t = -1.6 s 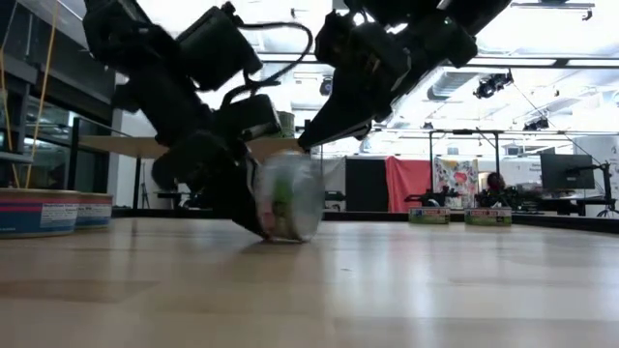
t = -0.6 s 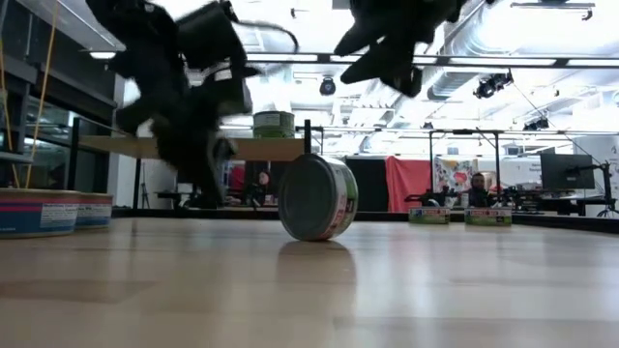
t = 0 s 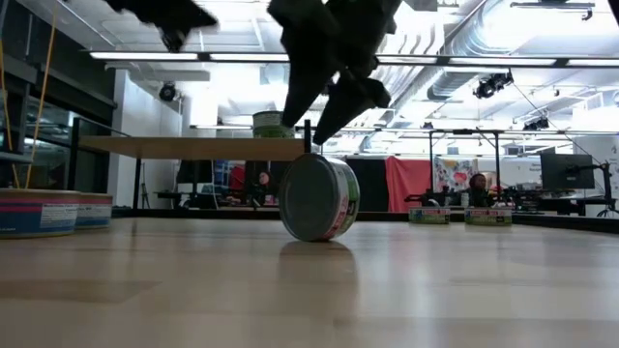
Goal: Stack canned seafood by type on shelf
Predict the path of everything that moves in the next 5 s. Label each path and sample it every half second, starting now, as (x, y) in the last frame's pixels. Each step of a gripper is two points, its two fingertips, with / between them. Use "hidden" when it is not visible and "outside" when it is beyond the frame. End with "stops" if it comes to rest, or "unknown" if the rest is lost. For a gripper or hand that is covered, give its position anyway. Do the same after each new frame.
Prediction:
green and pink labeled can: (319, 197) (319, 197) (273, 155) (195, 55) (194, 34) (204, 29) (205, 13) (204, 2) (192, 34) (163, 84) (147, 107)
robot's left gripper: (215, 10)/(215, 10) outside outside outside outside outside outside outside (186, 21)/(187, 11) (150, 81)/(158, 70) (117, 110)/(123, 99)
robot's right gripper: (288, 128)/(316, 144) (301, 163)/(333, 178) (295, 164)/(307, 172) (200, 22)/(208, 37) (206, 15)/(213, 29) (213, 20)/(219, 34) outside outside outside outside/(286, 11) outside/(287, 14)

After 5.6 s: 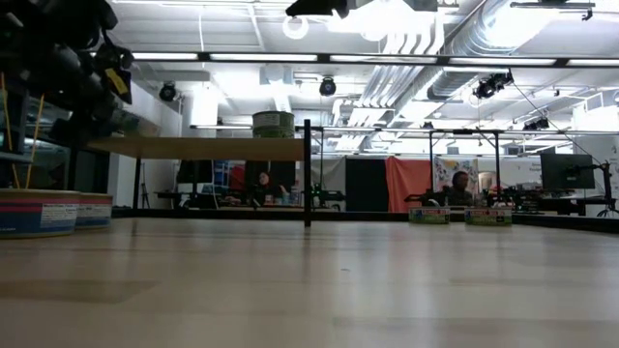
green and pink labeled can: (134, 126) (140, 129) (146, 131) (158, 132) (163, 132) (163, 132) (156, 133) (144, 133) (141, 133) (139, 133) (132, 133)
robot's left gripper: (116, 121)/(128, 96) (102, 112)/(115, 88) (118, 117)/(133, 94) (165, 100)/(177, 77) (192, 79)/(192, 79) (206, 114)/(206, 114) (183, 125)/(183, 125) (159, 130)/(159, 130) (183, 117)/(183, 117) (171, 136)/(171, 136) (165, 135)/(165, 135)
robot's right gripper: outside/(286, 12) outside/(286, 13) outside/(286, 14) outside/(286, 14) outside/(288, 17) outside/(290, 19) stops

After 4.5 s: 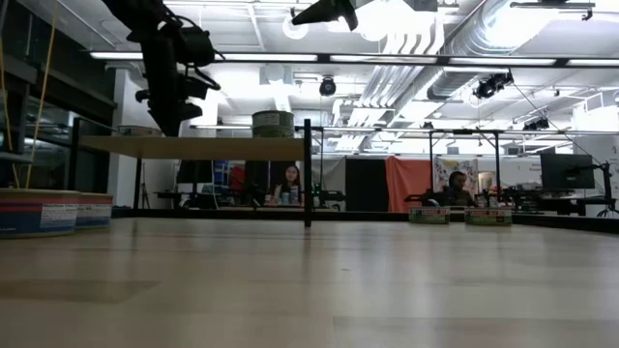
robot's left gripper: (171, 136)/(171, 136) (165, 135)/(165, 135) (186, 100)/(186, 100) (11, 25)/(11, 25) outside (66, 24)/(66, 24) (62, 10)/(62, 10) outside outside outside outside
robot's right gripper: outside/(291, 22) outside/(291, 22) (294, 25)/(310, 45) (325, 69)/(335, 83) (362, 117)/(370, 132) (401, 68)/(414, 101) outside outside outside (495, 69)/(528, 115) (321, 46)/(322, 47)

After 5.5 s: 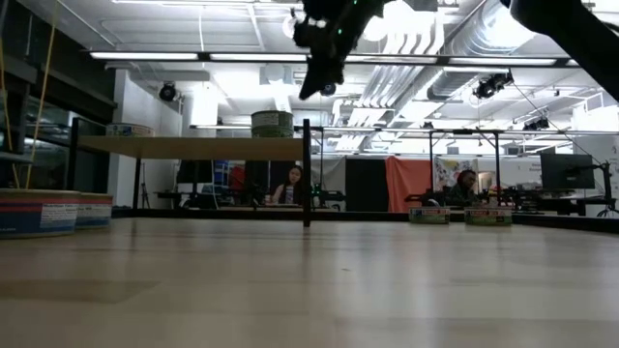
green labeled can: (273, 120) (273, 120) (261, 119) (237, 119) (221, 118) (213, 118) (205, 118) stops
green labeled can: (273, 134) (273, 134) (261, 134) (237, 133) (221, 133) (213, 133) (205, 133) stops
blue and pink salmon can: (28, 214) (28, 214) (28, 214) (28, 214) (28, 214) (28, 214) (28, 214) (28, 214) (28, 214) (28, 214) (46, 214)
robot's left gripper: outside outside outside outside outside outside outside outside outside (117, 70)/(117, 70) (16, 158)/(16, 158)
robot's right gripper: (301, 100)/(301, 100) (299, 114)/(299, 114) (289, 142)/(289, 142) (255, 133)/(255, 133) (234, 136)/(234, 136) (243, 141)/(243, 141) (227, 129)/(227, 129) (242, 117)/(242, 117) (324, 95)/(324, 95) (434, 112)/(434, 112) (472, 126)/(472, 126)

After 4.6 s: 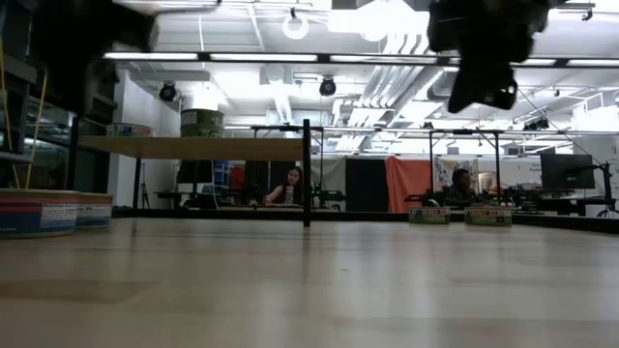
blue and pink salmon can: (28, 214) (51, 214) (92, 215) (281, 218) (316, 219) (316, 219) (263, 218) (255, 217) (255, 217) (248, 211) (224, 196)
robot's left gripper: (75, 111)/(75, 111) (14, 163)/(14, 163) (73, 194)/(73, 194) (257, 204)/(257, 204) (285, 149)/(285, 149) (282, 173)/(282, 173) (263, 180)/(263, 180) (217, 164)/(217, 164) (217, 181)/(217, 181) (210, 188)/(210, 188) (206, 199)/(206, 199)
robot's right gripper: (449, 114)/(449, 114) (473, 126)/(473, 126) (438, 88)/(438, 88) (418, 94)/(418, 94) (424, 167)/(424, 167) (361, 229)/(361, 229) (338, 206)/(338, 206) (327, 198)/(327, 198) (315, 216)/(315, 216) (291, 192)/(291, 192) (248, 129)/(248, 129)

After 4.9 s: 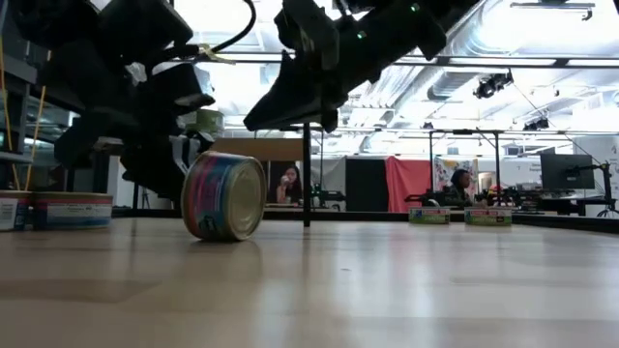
blue and pink salmon can: (224, 196) (220, 196) (216, 196) (219, 169) (227, 123) (235, 77) (243, 99) (252, 121) (256, 130) stops
robot's left gripper: (205, 199)/(205, 199) (180, 178)/(180, 178) (167, 61)/(167, 61) outside outside outside outside outside outside outside outside
robot's right gripper: (247, 129)/(247, 129) (255, 75)/(255, 76) (248, 103)/(227, 114) (240, 159)/(205, 151) (239, 189)/(216, 183) (243, 77)/(238, 74) (256, 112)/(259, 103) (254, 127)/(258, 114) (253, 122)/(257, 112) (269, 74)/(267, 87) (432, 142)/(432, 143)

